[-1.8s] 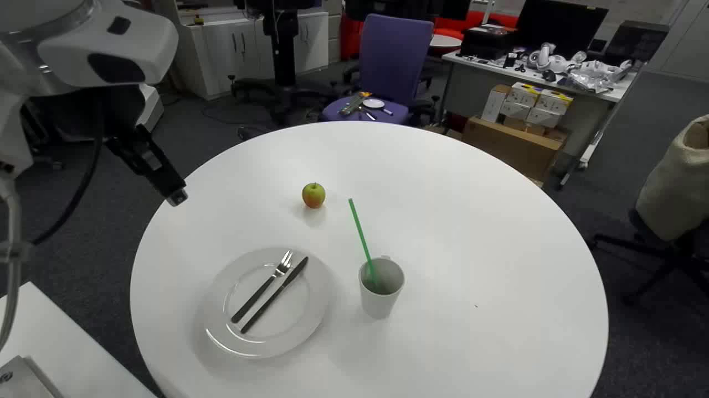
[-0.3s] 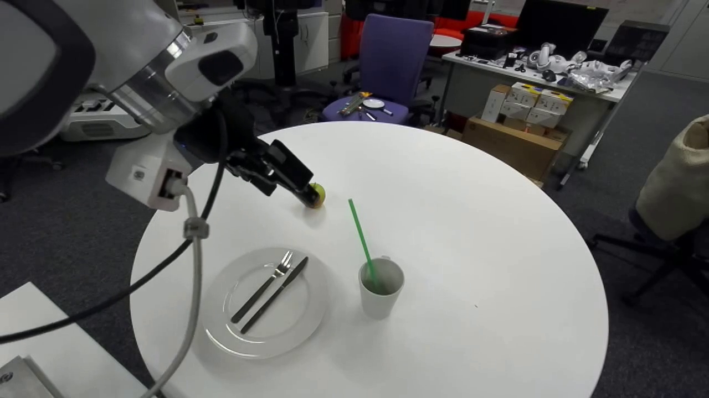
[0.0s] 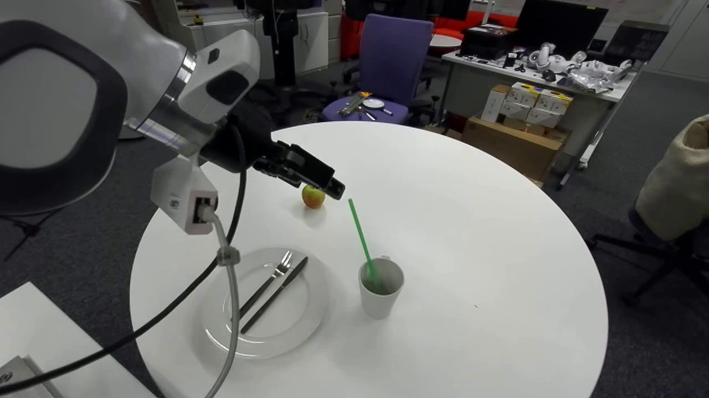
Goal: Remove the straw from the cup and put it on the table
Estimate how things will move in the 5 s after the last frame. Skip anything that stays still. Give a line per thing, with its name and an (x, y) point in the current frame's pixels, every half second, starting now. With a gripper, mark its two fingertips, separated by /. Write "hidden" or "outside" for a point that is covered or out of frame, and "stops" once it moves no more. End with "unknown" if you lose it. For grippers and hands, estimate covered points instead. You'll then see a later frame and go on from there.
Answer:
gripper: (341, 191)/(302, 182) (344, 199)/(307, 186) (353, 194)/(314, 188) (348, 159)/(311, 169) (351, 161)/(324, 160) (375, 231)/(355, 208) (383, 242)/(370, 209) (370, 253)/(369, 211) (356, 259)/(371, 216) (359, 234)/(380, 194) (349, 218)/(368, 179)

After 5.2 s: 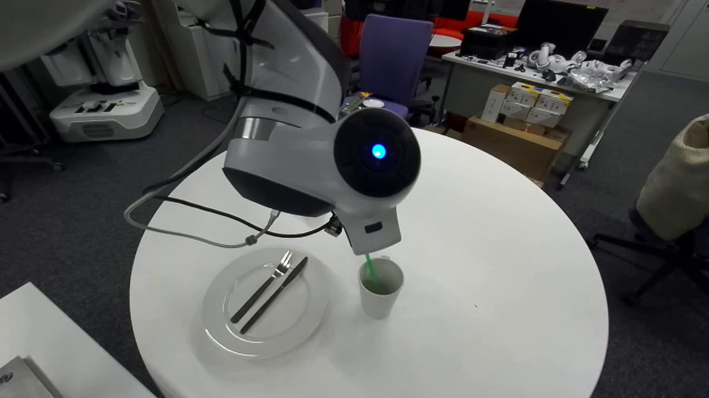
green straw: (366, 249) (366, 249) hidden hidden hidden hidden hidden hidden hidden (369, 217) (371, 171)
gripper: (339, 223)/(359, 184) (341, 228)/(363, 186) (340, 245)/(365, 207) (361, 241)/(395, 209) (354, 230)/(389, 199) (345, 225)/(378, 195) (338, 229)/(365, 202) (346, 221)/(355, 212) (347, 219)/(348, 219) (338, 188)/(338, 188) (329, 169)/(328, 168)

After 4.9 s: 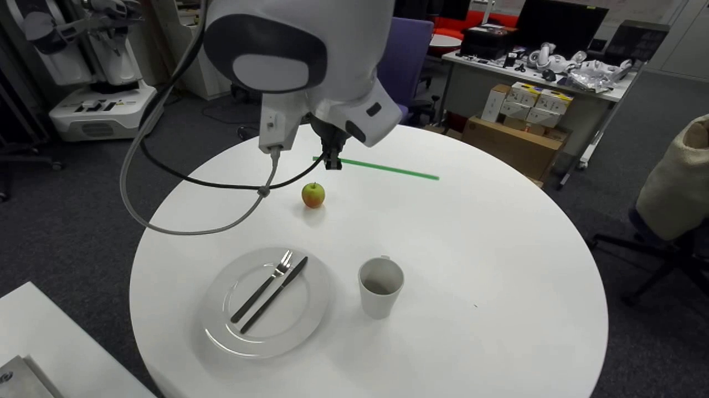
green straw: (376, 167) (357, 181) (346, 211) (334, 208) (326, 205) (326, 218) (322, 227) stops
gripper: (331, 166)/(331, 165) (315, 190)/(315, 190) (302, 207)/(302, 206) (294, 212)/(294, 211) (292, 195)/(293, 195) (293, 211)/(294, 210) (290, 221)/(290, 221) (291, 224)/(291, 224) (290, 229)/(293, 222) (291, 226)/(298, 211) (317, 187)/(319, 166)

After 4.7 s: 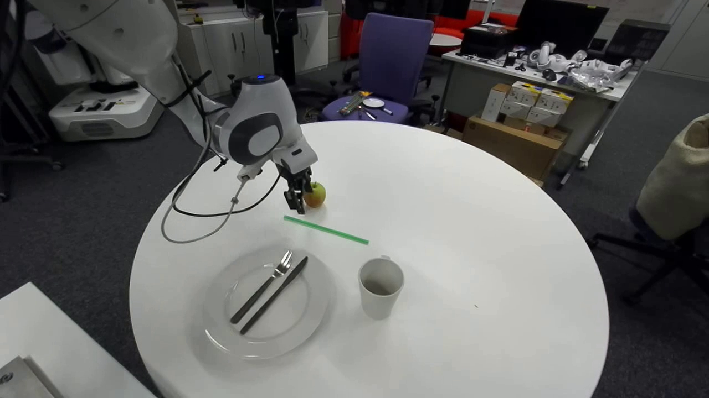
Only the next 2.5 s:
gripper: (303, 214)/(309, 194) (330, 167)/(327, 145) (361, 142)/(342, 127) (316, 150)/(291, 130) (275, 170)/(249, 144) unknown

